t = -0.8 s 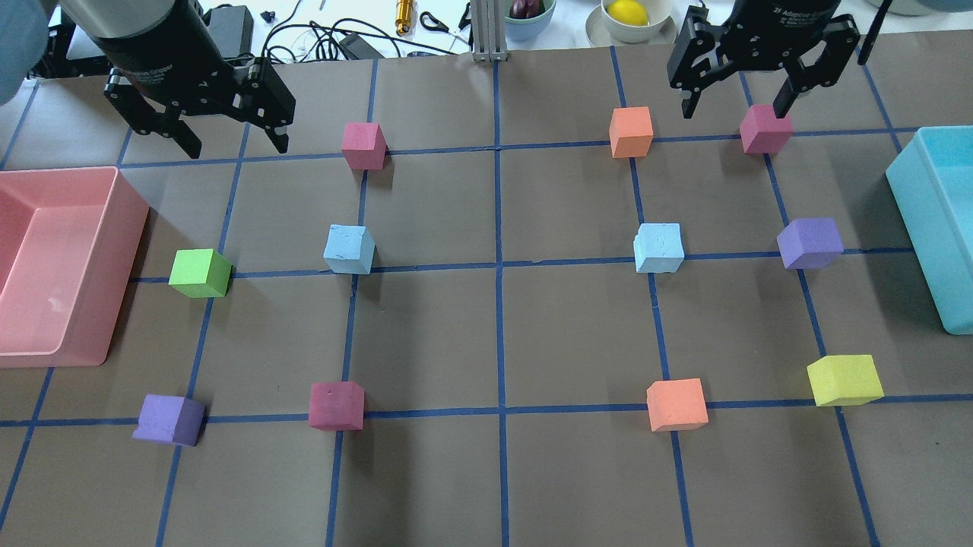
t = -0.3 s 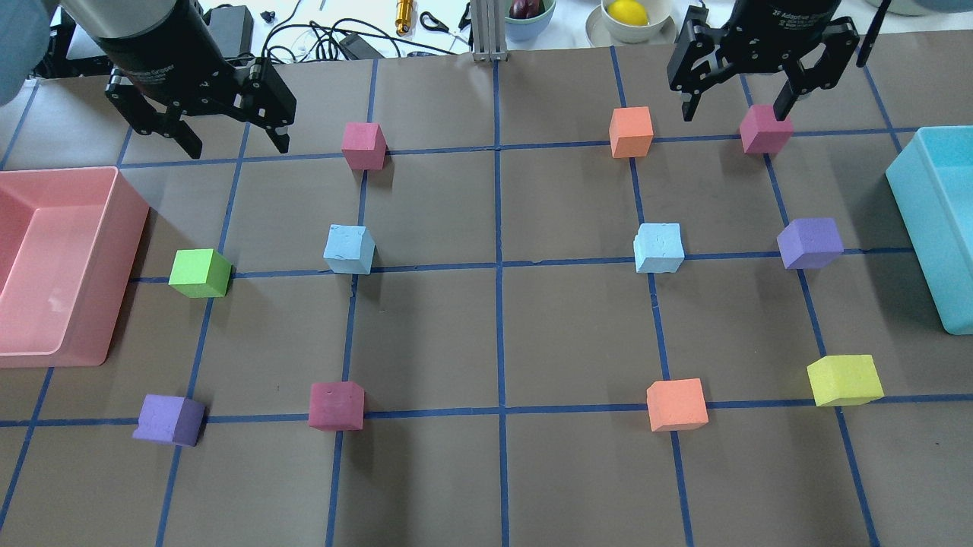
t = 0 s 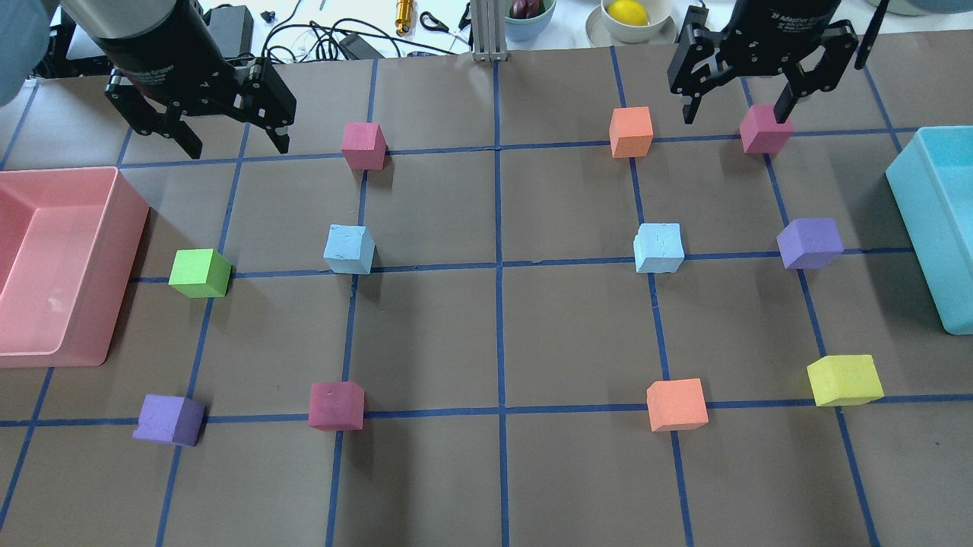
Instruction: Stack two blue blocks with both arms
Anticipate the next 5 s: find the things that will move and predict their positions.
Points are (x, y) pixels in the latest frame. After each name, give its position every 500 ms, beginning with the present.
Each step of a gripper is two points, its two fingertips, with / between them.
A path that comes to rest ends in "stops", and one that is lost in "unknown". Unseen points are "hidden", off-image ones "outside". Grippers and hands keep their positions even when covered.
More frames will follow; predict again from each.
light blue block: (350, 249) (350, 249) (350, 249) (350, 249) (350, 249) (350, 249) (350, 249) (349, 242) (347, 228) (346, 213) (351, 188)
light blue block: (658, 248) (658, 248) (658, 248) (658, 248) (658, 248) (658, 241) (639, 211) (603, 191) (561, 191) (518, 191) (499, 191)
robot's left gripper: (203, 153)/(283, 148) (205, 157)/(284, 152) (231, 186)/(304, 180) (278, 187)/(339, 182) (301, 216)/(356, 212) (313, 235)/(365, 232) (320, 245)/(370, 241) (322, 249)/(371, 245) (335, 248)/(365, 246) (335, 227)/(365, 224) (328, 184)/(360, 181)
robot's right gripper: (690, 118)/(774, 118) (670, 145)/(744, 145) (644, 190)/(706, 190) (636, 221)/(693, 222) (632, 244)/(687, 244) (639, 245)/(673, 245) (624, 201)/(656, 204) (537, 180)/(567, 183) (495, 184)/(524, 187) (488, 189)/(517, 192) (479, 185)/(525, 190)

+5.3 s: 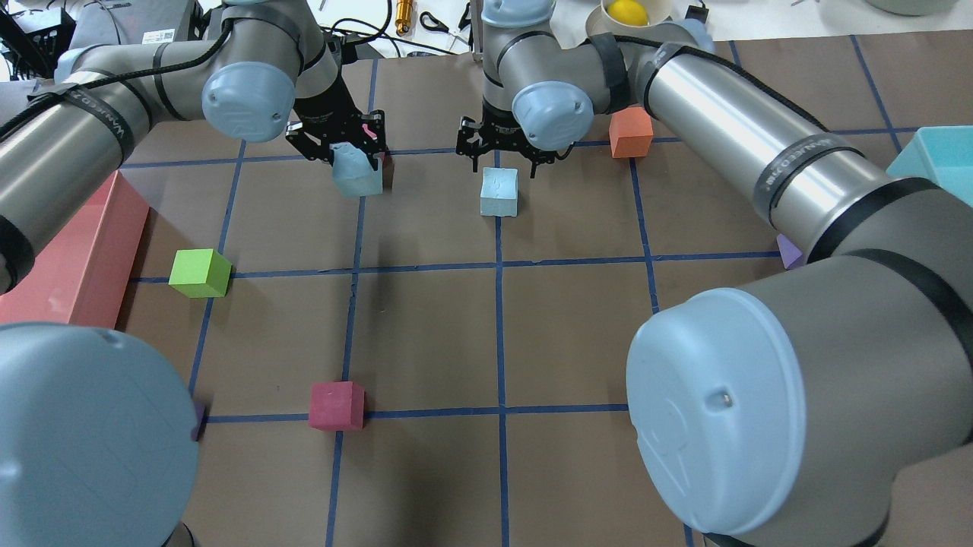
light blue block: (357, 170) (403, 160) (463, 169) (488, 171) (497, 174) stops
robot's left gripper: (342, 170)/(373, 166) (393, 158)/(425, 154) (447, 169)/(479, 165) (471, 169)/(503, 166) (482, 174)/(514, 171) (478, 171)/(518, 169) (451, 145)/(506, 141) (343, 107)/(406, 105) (267, 167)/(341, 168) (249, 197)/(326, 197) (214, 164)/(291, 156)
robot's right gripper: (481, 169)/(532, 174) (550, 127)/(610, 131) (640, 142)/(708, 146) (666, 153)/(737, 158) (673, 155)/(747, 161) (676, 155)/(753, 161) (677, 169)/(755, 175) (679, 162)/(757, 168) stops

